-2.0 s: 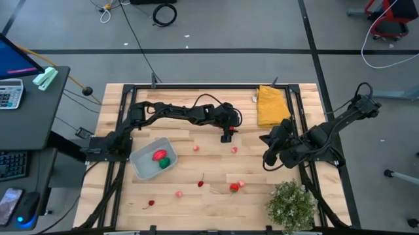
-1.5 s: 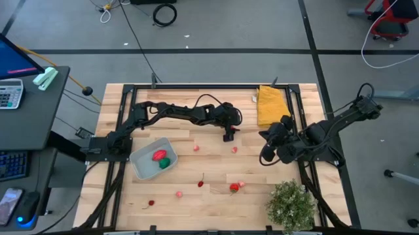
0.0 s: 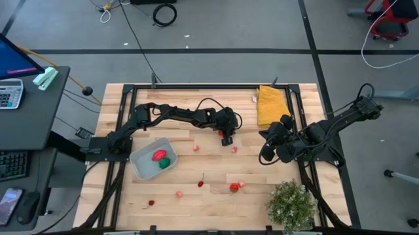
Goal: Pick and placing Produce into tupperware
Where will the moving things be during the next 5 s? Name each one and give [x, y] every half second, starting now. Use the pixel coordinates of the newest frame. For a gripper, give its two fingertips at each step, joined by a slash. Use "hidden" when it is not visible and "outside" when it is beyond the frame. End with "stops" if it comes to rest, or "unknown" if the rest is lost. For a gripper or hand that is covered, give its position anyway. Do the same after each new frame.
red strawberry: [222, 133] hidden hidden hidden hidden hidden hidden hidden hidden hidden [147, 161]
robot's left gripper: [235, 130]/[235, 133] [235, 132]/[235, 133] [242, 135]/[242, 135] [236, 133]/[236, 133] [205, 135]/[205, 135] [193, 146]/[193, 146] [173, 146]/[173, 146] [153, 149]/[153, 149] [146, 157]/[147, 158] [148, 164]/[151, 167] [148, 197]/[150, 200]

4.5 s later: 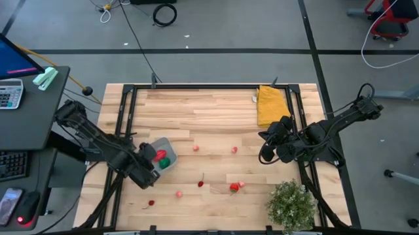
robot's left gripper: [148, 164]/[151, 167] [148, 197]/[150, 200] [149, 204]/[153, 211] [152, 201]/[156, 206] [164, 198]/[164, 199] [162, 162]/[162, 162] [164, 150]/[165, 151] [162, 141]/[163, 141] [164, 146]/[165, 147] [166, 144]/[170, 147] [184, 141]/[186, 143]

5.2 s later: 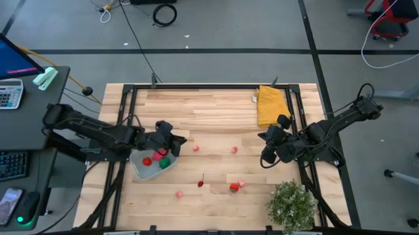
robot's left gripper: [185, 139]/[187, 140] [195, 136]/[197, 139] [194, 121]/[196, 124] [191, 118]/[194, 123] [191, 119]/[193, 123] [191, 119]/[193, 123] [190, 120]/[192, 124] stops
robot's right gripper: [258, 135]/[258, 134] [254, 137]/[255, 136] [251, 139]/[251, 138] [249, 134]/[249, 133] [245, 152]/[245, 150] [239, 185]/[238, 178] [237, 200]/[233, 192] [233, 197]/[230, 189] [231, 195]/[228, 188] [230, 193]/[228, 188] [223, 184]/[223, 184]

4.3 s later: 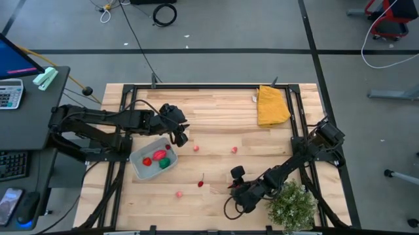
red strawberry: [234, 187] hidden hidden hidden hidden hidden [170, 155] [170, 155] hidden hidden [170, 155]
robot's left gripper: [187, 121]/[190, 125] [187, 121]/[190, 125] [188, 117]/[190, 120] [187, 97]/[188, 100] [181, 103]/[182, 105] [181, 104]/[182, 106] [180, 107]/[181, 108] [181, 134]/[181, 135] [190, 173]/[190, 177] [199, 170]/[202, 179] [199, 175]/[203, 183]
robot's right gripper: [230, 194]/[228, 188] [228, 190]/[228, 189] [203, 168]/[203, 167] [175, 165]/[175, 165] [154, 160]/[154, 160] [158, 149]/[159, 148] [166, 164]/[166, 160] [211, 163]/[211, 159] [242, 166]/[244, 163] [248, 164]/[250, 161] [249, 163]/[251, 160]

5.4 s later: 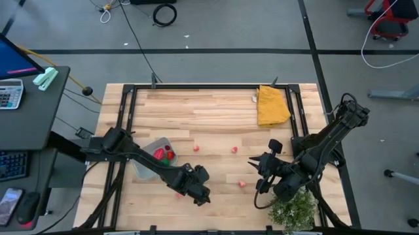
robot's left gripper: [199, 180]/[203, 187] [200, 180]/[204, 186] [204, 184]/[205, 185] [182, 163]/[182, 164] [155, 152]/[156, 152] [162, 162]/[165, 164] [174, 156]/[178, 160] [185, 142]/[188, 146] [196, 142]/[199, 146] [194, 145]/[199, 151] [196, 147]/[197, 148]

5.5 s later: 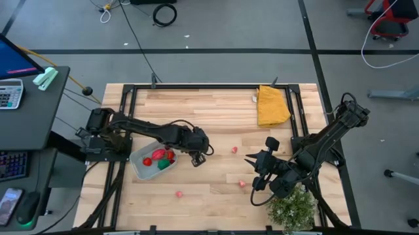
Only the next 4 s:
robot's left gripper: [198, 148]/[198, 148] [174, 149]/[174, 149] [160, 161]/[160, 162] [156, 155]/[161, 160] [157, 149]/[163, 156] stops
robot's right gripper: [245, 159]/[246, 155] [245, 160]/[246, 156] [245, 161]/[246, 157] [239, 162]/[240, 158] [238, 152]/[240, 146] [236, 155]/[240, 147] [233, 151]/[237, 144] stops

